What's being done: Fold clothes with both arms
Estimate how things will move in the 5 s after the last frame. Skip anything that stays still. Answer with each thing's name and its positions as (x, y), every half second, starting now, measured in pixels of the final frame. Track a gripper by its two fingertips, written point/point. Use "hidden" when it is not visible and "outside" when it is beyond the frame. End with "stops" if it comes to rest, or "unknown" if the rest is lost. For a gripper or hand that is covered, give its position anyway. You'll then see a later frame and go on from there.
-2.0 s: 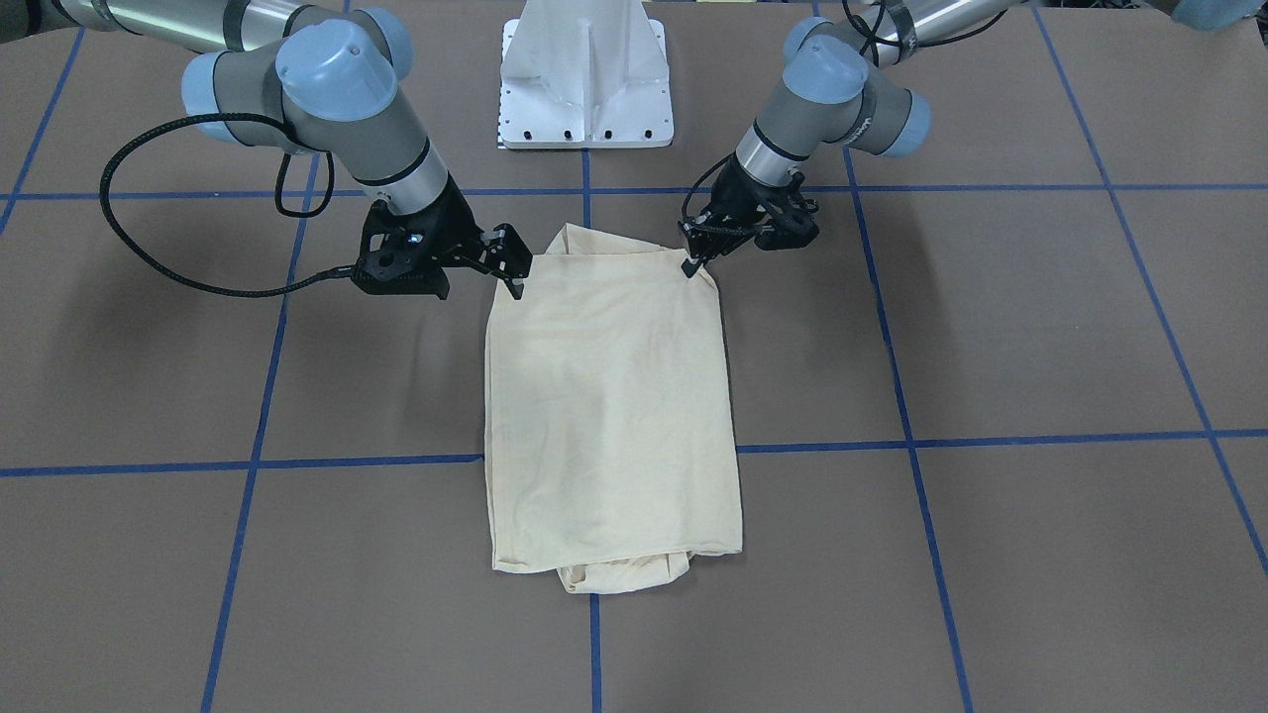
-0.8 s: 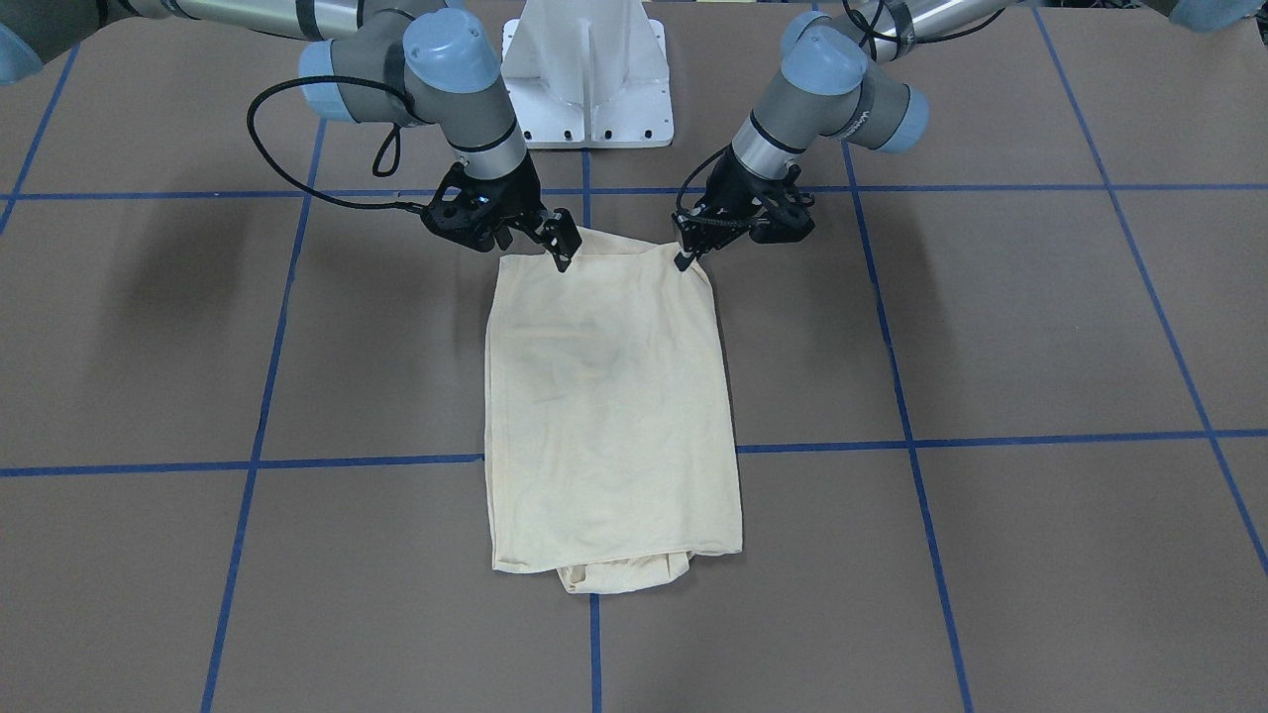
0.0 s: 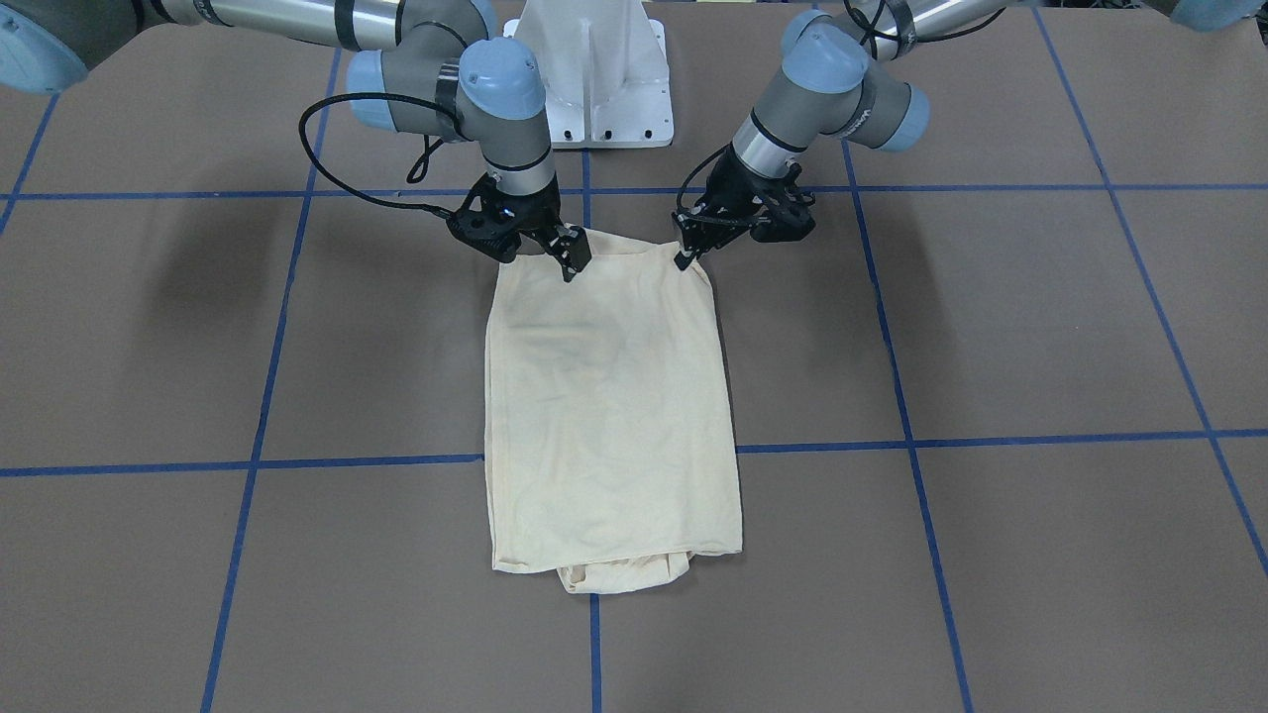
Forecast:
robot's right gripper: (569, 278)/(517, 252) (571, 268)/(520, 242) (571, 265)/(527, 243) (570, 262)/(542, 248) (568, 262)/(546, 251) (575, 267)/(533, 246) (575, 273)/(529, 250) (578, 274)/(532, 251) (577, 277)/(531, 254) (575, 276)/(536, 257) (563, 267)/(560, 266)

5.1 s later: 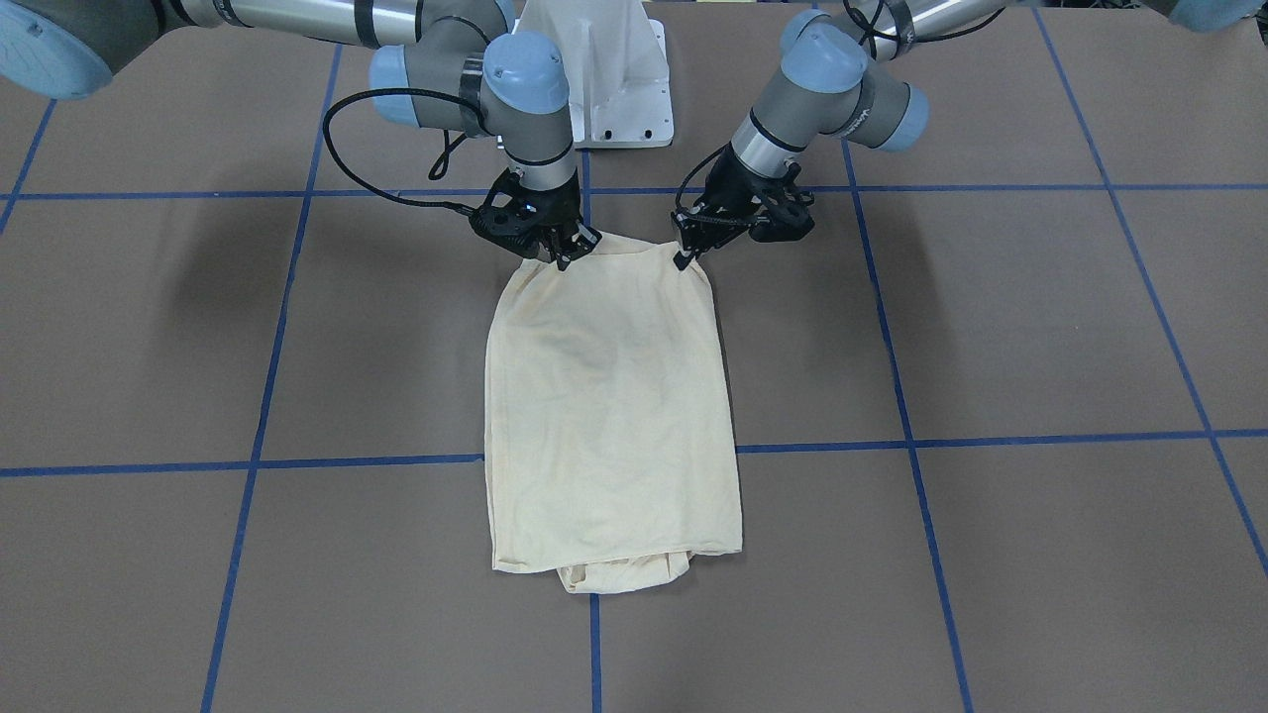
cream folded garment: (610, 410) (610, 410) (610, 398) (607, 362) (607, 349) (609, 349) (611, 351) (621, 378) (628, 396) stops
robot's left gripper: (680, 268)/(678, 268) (678, 266)/(676, 267) (672, 255)/(670, 255) (646, 207)/(645, 207) (639, 172)/(637, 172) (638, 174)/(636, 174) (654, 201)/(652, 201) (696, 275)/(694, 275) (728, 372)/(726, 372) (747, 407)/(745, 407) (743, 416)/(741, 417)
robot's right gripper: (563, 267)/(560, 266) (559, 267)/(556, 266) (546, 248)/(543, 247) (543, 227)/(540, 226) (546, 222)/(543, 221) (539, 249)/(536, 247) (534, 275)/(531, 274) (561, 323)/(558, 322) (589, 410)/(585, 409) (594, 460)/(590, 458) (603, 465)/(599, 464)

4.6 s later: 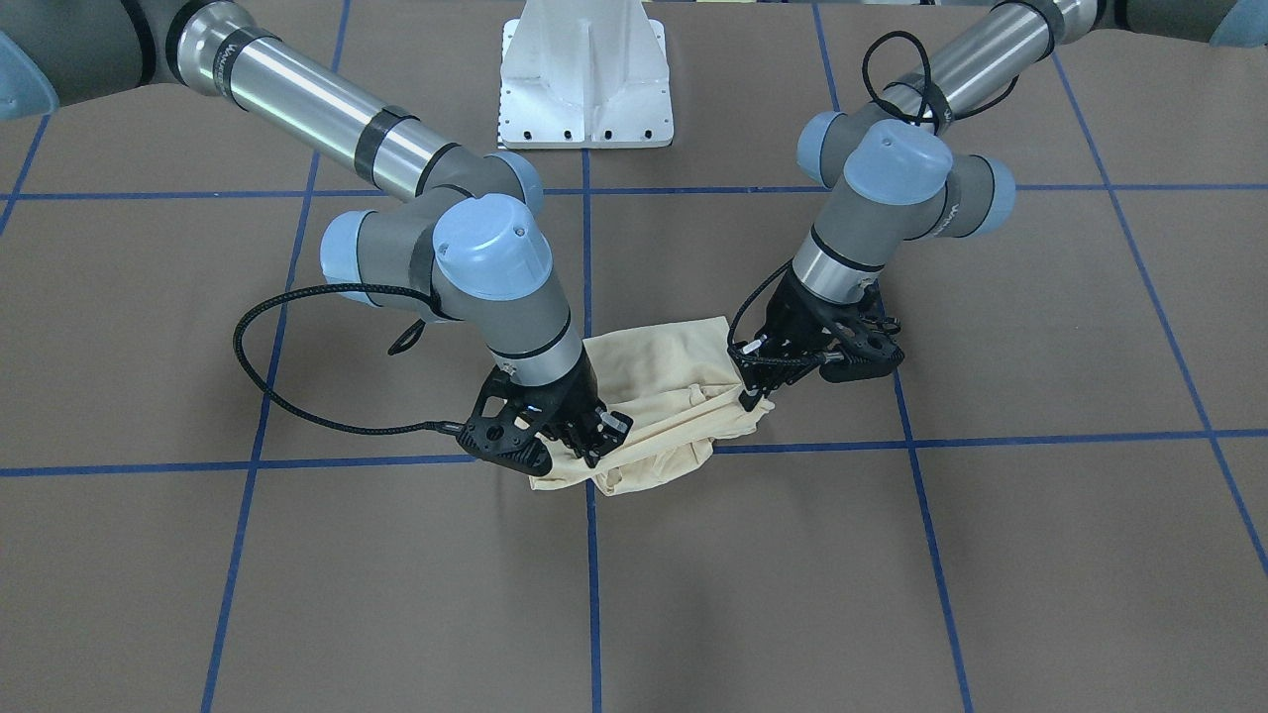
robot's left gripper: (747, 410)/(746, 410) (741, 417)/(739, 417) (747, 416)/(736, 417) (835, 423)/(777, 433) (915, 423)/(855, 429) (966, 426)/(904, 432) (970, 427)/(909, 433) (974, 428)/(912, 434) (985, 432)/(924, 439) (1012, 435)/(950, 441) (1073, 427)/(1006, 426)
robot's right gripper: (594, 465)/(591, 464) (605, 464)/(602, 463) (612, 464)/(597, 460) (626, 479)/(559, 459) (680, 407)/(605, 405) (675, 386)/(606, 399) (681, 408)/(614, 424) (699, 451)/(629, 468) (707, 485)/(632, 501) (697, 487)/(618, 503) (592, 483)/(506, 492)

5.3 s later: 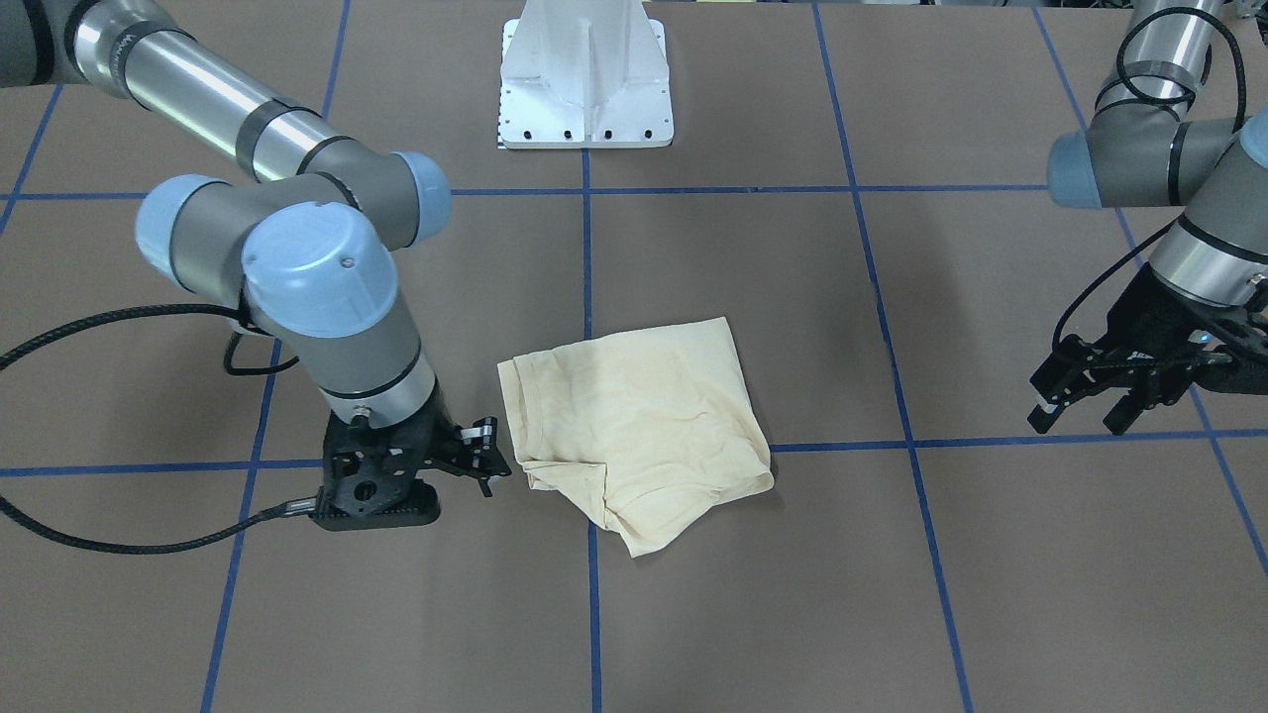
robot's left gripper: (1106, 431)/(1035, 428) (1177, 420)/(1100, 411) (1192, 419)/(1117, 412) outside/(1191, 392) outside outside outside outside stops
robot's right gripper: (490, 490)/(400, 496) (321, 484)/(229, 493) (173, 491)/(82, 490) outside outside outside outside outside outside outside outside

